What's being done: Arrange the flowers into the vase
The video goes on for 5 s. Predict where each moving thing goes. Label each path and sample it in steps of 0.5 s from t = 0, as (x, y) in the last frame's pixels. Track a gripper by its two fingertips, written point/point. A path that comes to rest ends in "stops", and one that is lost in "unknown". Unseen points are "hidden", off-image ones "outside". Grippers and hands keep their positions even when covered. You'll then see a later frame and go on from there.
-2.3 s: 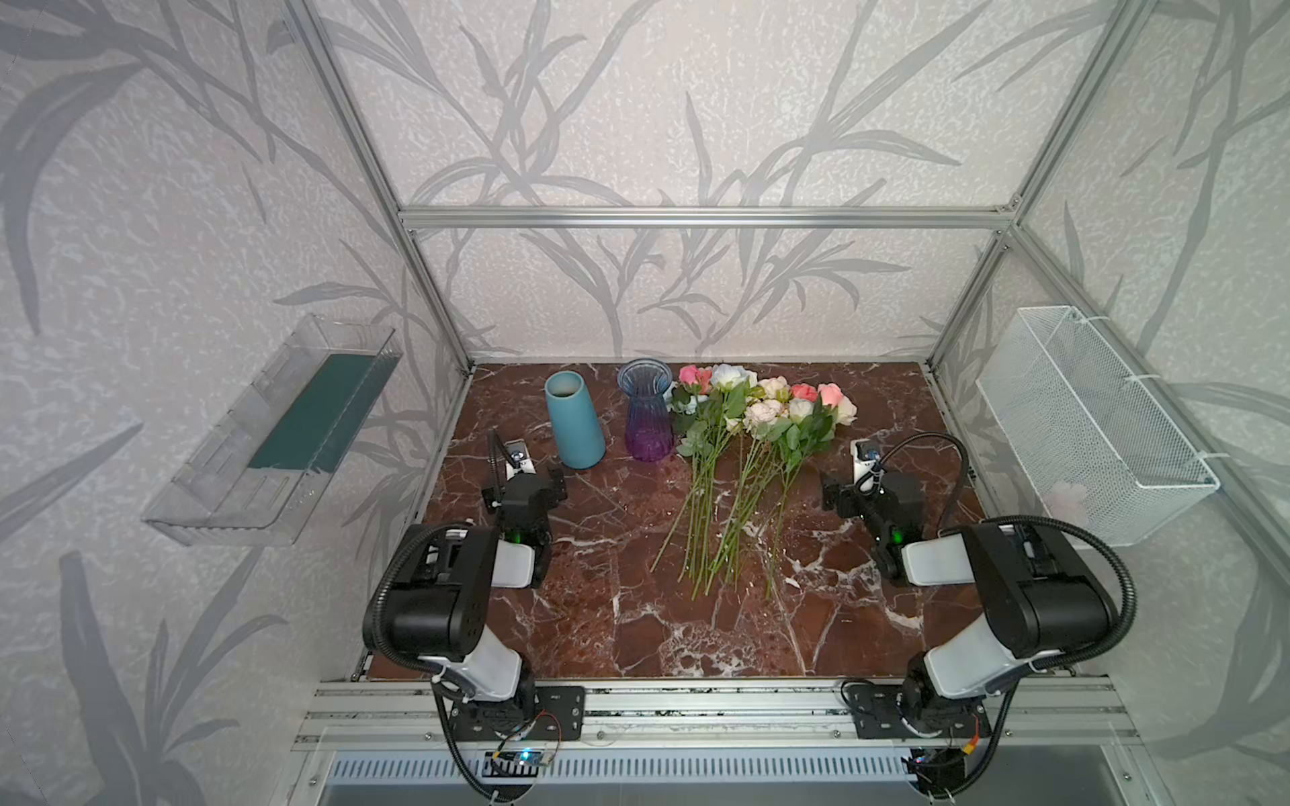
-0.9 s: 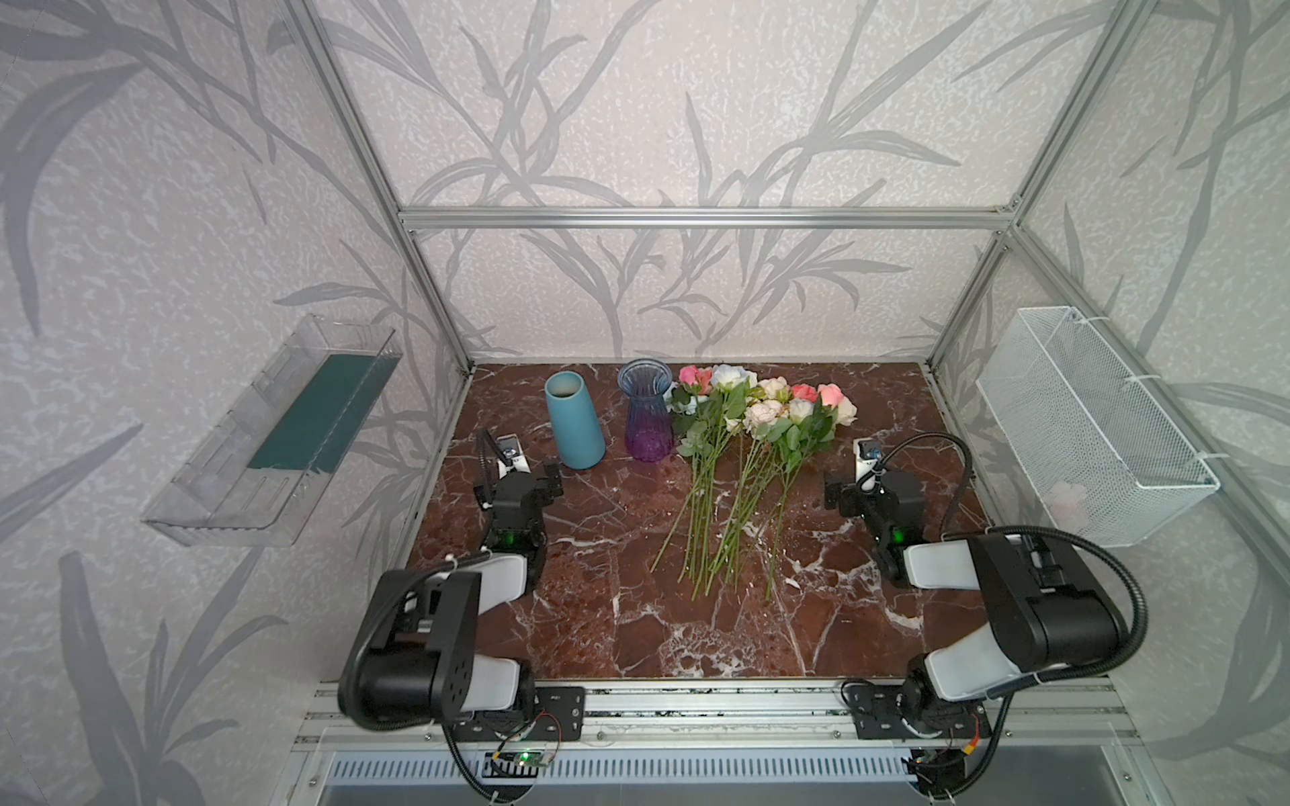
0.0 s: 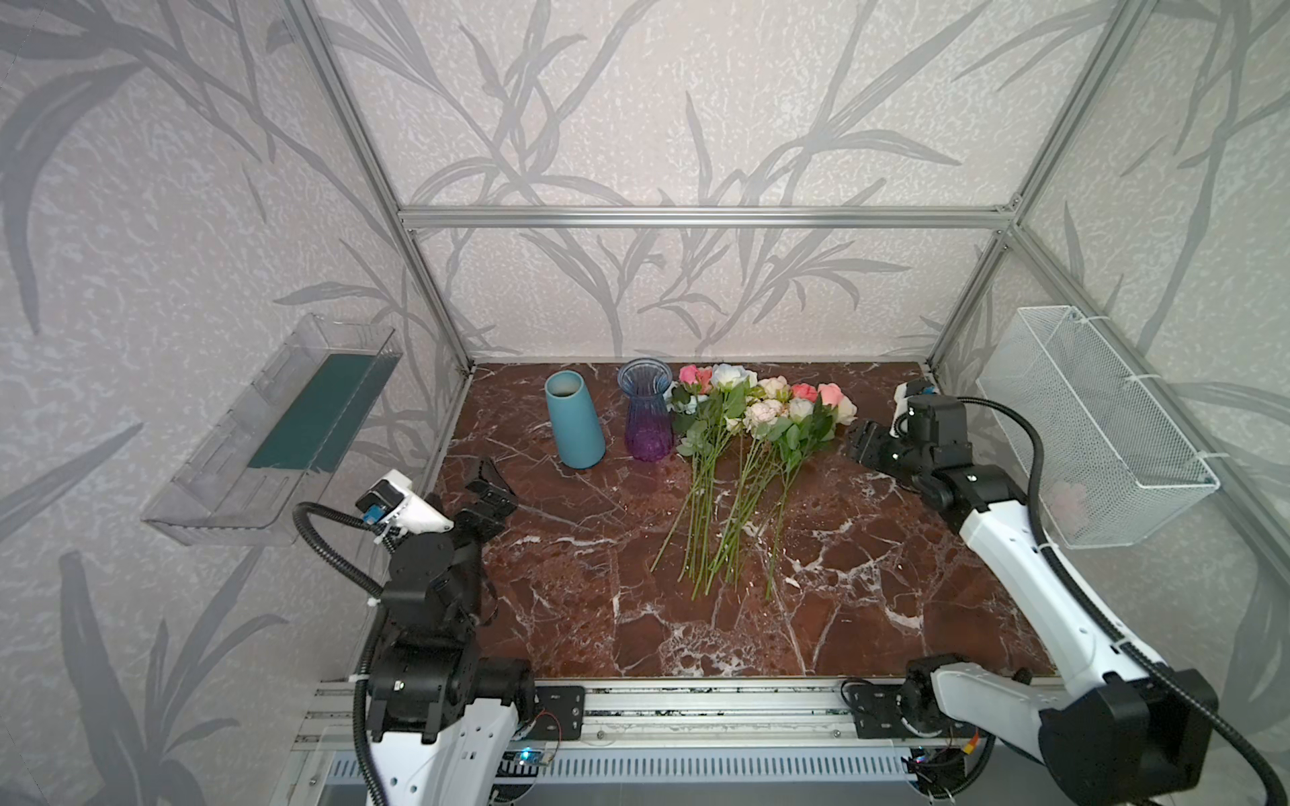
purple glass vase: (645, 411) (645, 411) (645, 411) (645, 411) (645, 411) (645, 412) (646, 413) (649, 416) (654, 422) (659, 436) (671, 447)
robot's left gripper: (440, 492)/(487, 458) (491, 498)/(534, 466) (511, 524)/(553, 496) (524, 525)/(564, 499) (527, 525)/(566, 500) (527, 524)/(566, 499) (526, 525)/(565, 500) (525, 525)/(565, 500) (528, 519)/(567, 495) (533, 517)/(571, 494) (544, 506)/(579, 486)
robot's right gripper: (850, 432)/(880, 444) (781, 407)/(807, 413) (682, 384)/(707, 387) (657, 382)/(679, 386) (659, 381)/(675, 386) (658, 380)/(667, 384) (663, 383)/(669, 385) (667, 387)/(672, 388) (670, 393)/(674, 394) (673, 410)/(677, 411) (680, 415)/(684, 416)

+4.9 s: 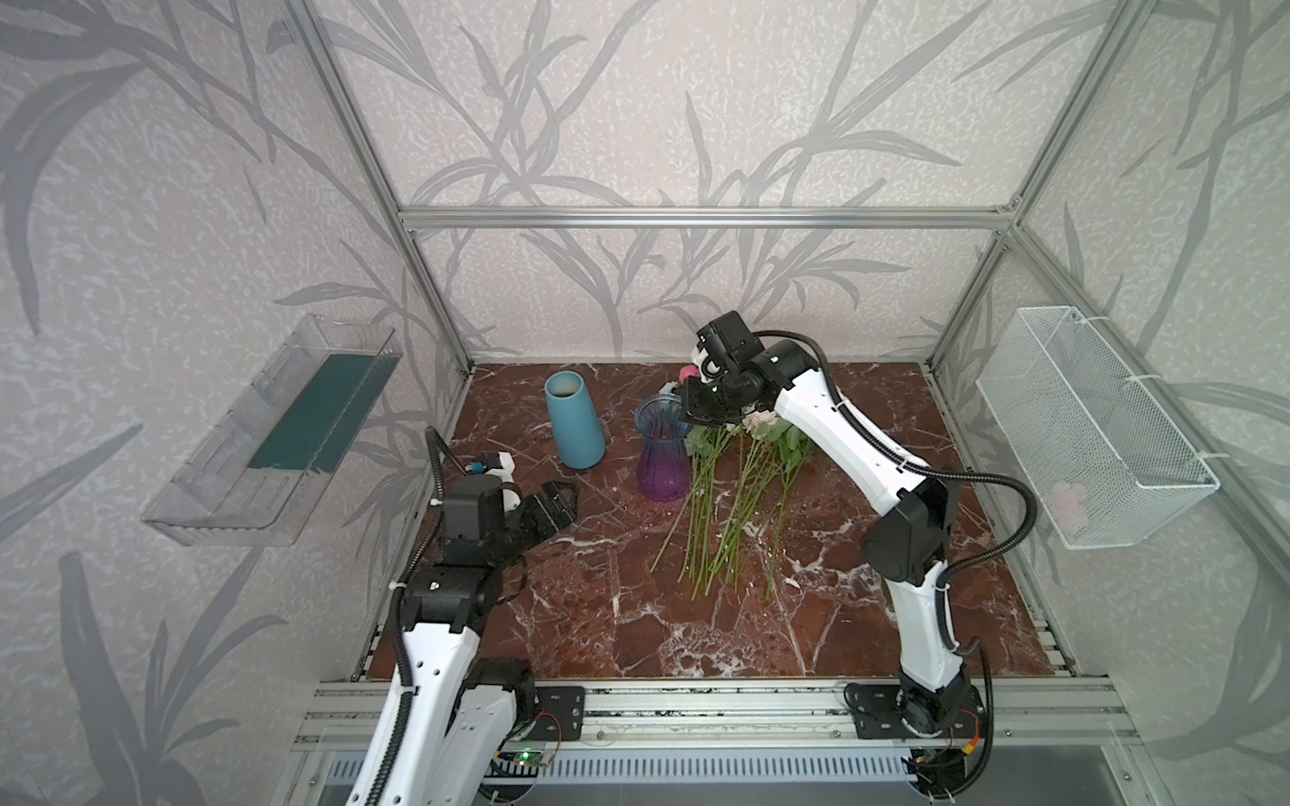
purple glass vase: (663, 447) (691, 445) (836, 449) (859, 484) (860, 490) stops
robot's left gripper: (542, 509)/(577, 489) (568, 496)/(601, 480) (639, 475)/(673, 470) (699, 482)/(732, 481) (724, 479)/(753, 481) (733, 468)/(755, 471) (736, 455)/(749, 457) (735, 449)/(744, 450) (729, 444)/(743, 445) (739, 436)/(753, 437) (743, 448)/(743, 448)
robot's right gripper: (679, 416)/(683, 417) (712, 415)/(716, 416) (863, 427)/(867, 429) (891, 461)/(894, 464) (893, 473)/(896, 476) (893, 450)/(914, 465) (922, 444)/(933, 450) (910, 454)/(919, 459) stops

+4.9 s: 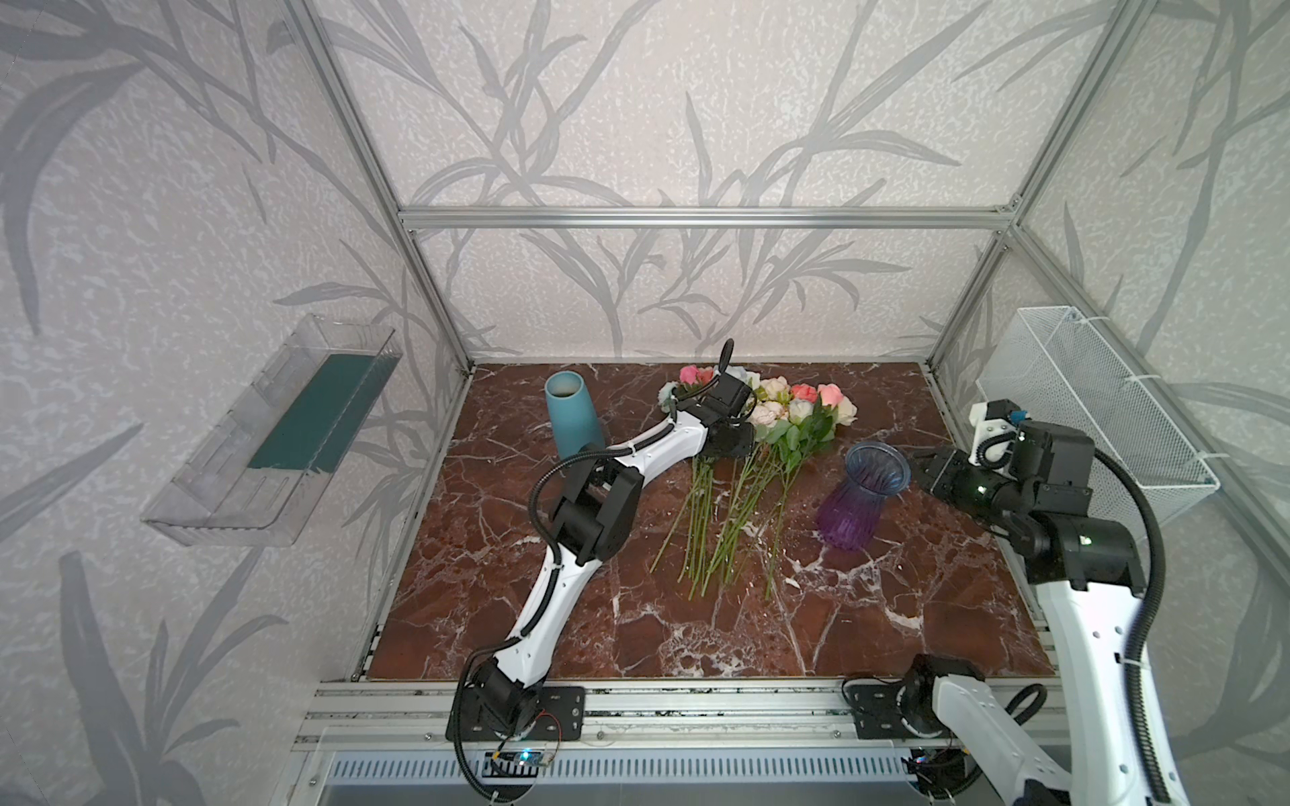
white rose: (728, 441) (736, 403) (739, 372) (724, 369) (709, 367) (718, 361) (764, 342) (933, 282) (949, 322) (903, 380) (890, 385)
robot's left gripper: (743, 447)/(744, 447) (745, 413)/(745, 413) (738, 401)/(739, 401) (724, 409)/(724, 409) (710, 405)/(710, 405) (709, 407)/(710, 407) (670, 397)/(704, 407) (651, 400)/(688, 403) (655, 404)/(692, 406) (663, 411)/(698, 413) (690, 419)/(711, 420)
robot's right gripper: (909, 456)/(918, 461) (907, 455)/(916, 461) (822, 456)/(844, 451) (715, 465)/(734, 456) (719, 454)/(736, 445) (691, 453)/(695, 451) (719, 428)/(719, 427) (882, 355)/(883, 355) (899, 387)/(900, 387) (883, 423)/(903, 423) (903, 442)/(920, 443)

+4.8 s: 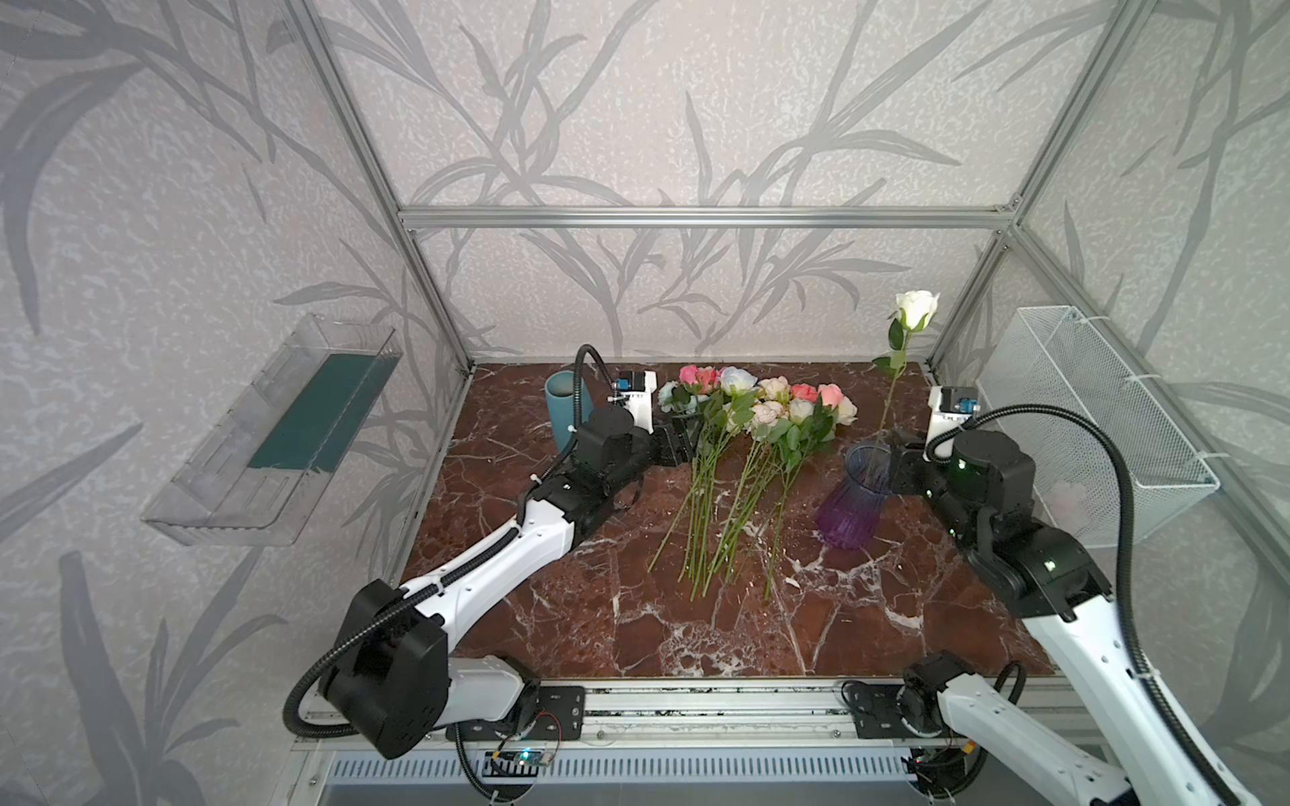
large pale blue rose: (718, 453) (718, 453) (718, 454) (722, 447) (744, 413) (772, 413) (773, 420) (775, 424) (846, 386) (992, 297) (925, 356)
robot's left gripper: (672, 417)/(703, 418) (715, 435)/(730, 437) (710, 466)/(720, 468) (720, 465)/(721, 465) (744, 431)/(744, 431) (774, 446)/(774, 446) (765, 459)/(766, 460) (771, 462)/(771, 462) (726, 432)/(756, 449) (663, 423)/(697, 429) (672, 429)/(704, 433)
robot's right gripper: (893, 431)/(916, 433) (896, 460)/(908, 461) (888, 475)/(901, 475) (895, 478)/(908, 479) (876, 462)/(898, 461) (778, 433)/(792, 431) (764, 428)/(771, 427) (763, 431)/(764, 431) (833, 390)/(835, 389) (971, 319)/(975, 319) (922, 379)/(924, 379)

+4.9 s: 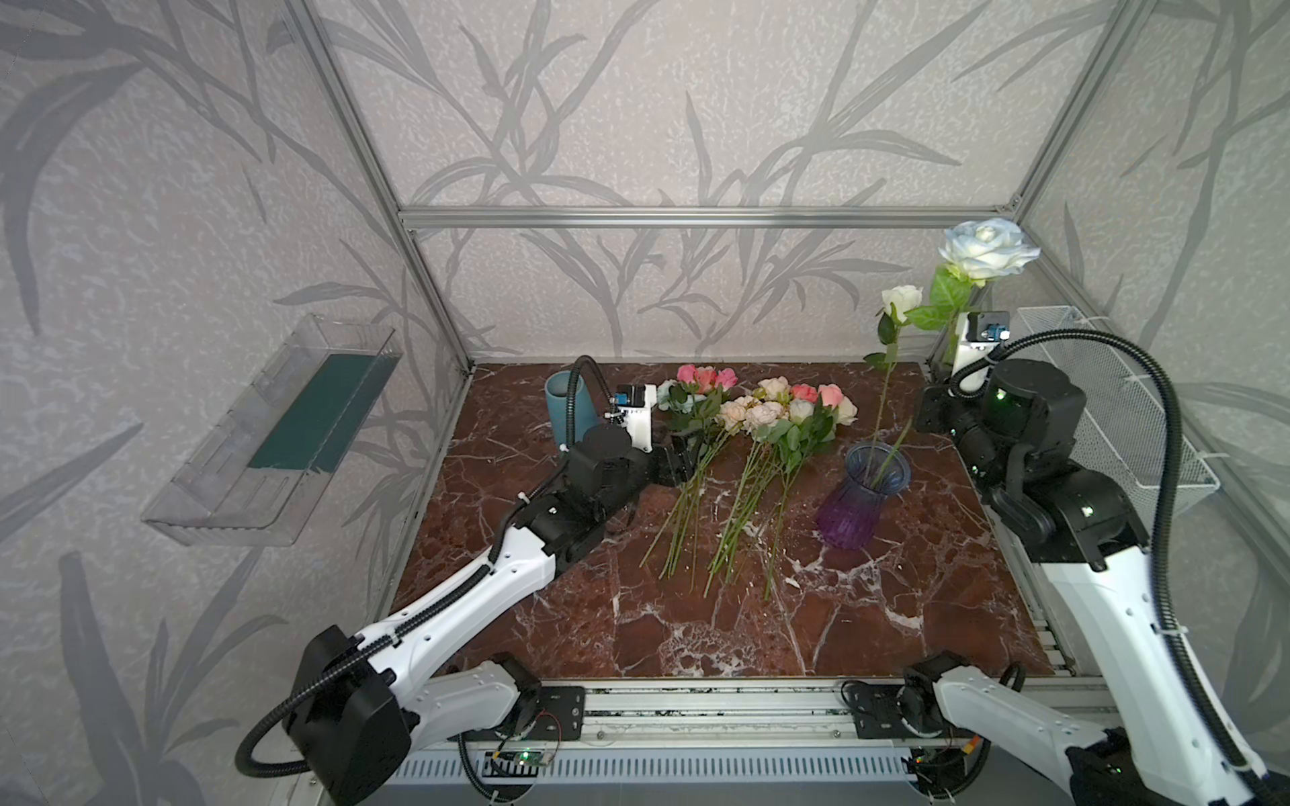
large pale blue rose: (933, 349) (891, 387) (900, 386) stops
peach peony spray with bud: (748, 474) (748, 474) (748, 474) (748, 474) (743, 474) (742, 435) (748, 396) (755, 376) (758, 370) (804, 341) (896, 298)
robot's left gripper: (669, 427)/(702, 432) (681, 439)/(712, 441) (692, 442)/(720, 443) (723, 479)/(743, 482) (730, 505)/(738, 506) (736, 471)/(737, 471) (731, 455)/(732, 456) (749, 450)/(749, 450) (750, 451)/(750, 452) (735, 440)/(755, 456) (685, 424)/(714, 435)
robot's right gripper: (937, 364)/(939, 364) (892, 405)/(908, 408) (911, 418)/(933, 422) (900, 465)/(919, 468) (892, 477)/(910, 480) (896, 474)/(913, 477) (879, 455)/(894, 458) (758, 451)/(777, 447) (735, 421)/(740, 420) (747, 414)/(751, 413) (880, 367)/(885, 366)

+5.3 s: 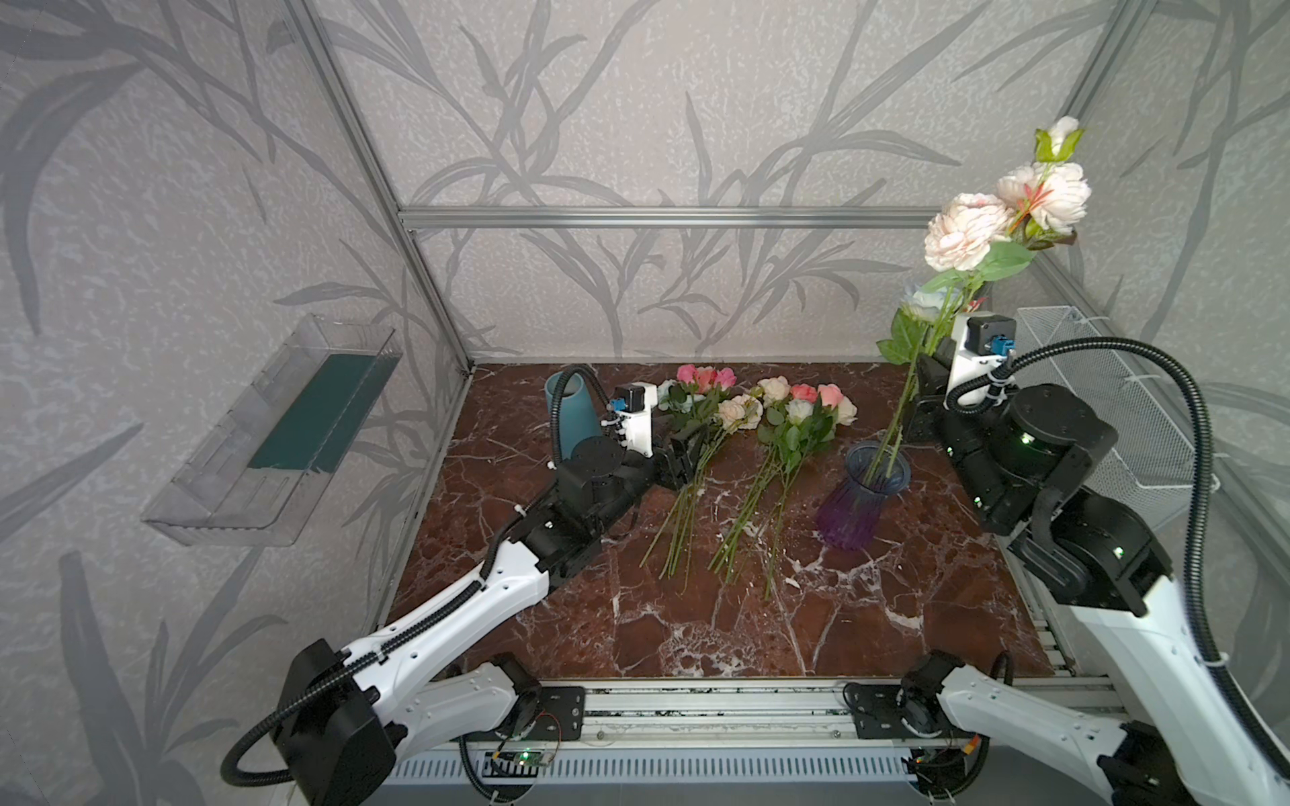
peach peony spray with bud: (964, 276) (899, 353) (872, 376) (851, 395) stops
pink rose spray: (699, 451) (699, 451) (699, 451) (699, 451) (699, 451) (699, 451) (700, 451) (711, 451) (726, 453) stops
robot's left gripper: (676, 418)/(706, 427) (672, 417)/(703, 425) (670, 418)/(700, 425) (677, 428)/(706, 435) (694, 452)/(715, 455) (689, 492)/(706, 495) (693, 501)/(699, 502) (703, 486)/(711, 488) (707, 490)/(718, 493) (719, 500)/(723, 501) (720, 488)/(720, 488)
robot's right gripper: (919, 356)/(924, 356) (875, 404)/(879, 403) (875, 427)/(890, 427) (888, 434)/(904, 435) (886, 461)/(900, 462) (877, 471)/(891, 472) stops

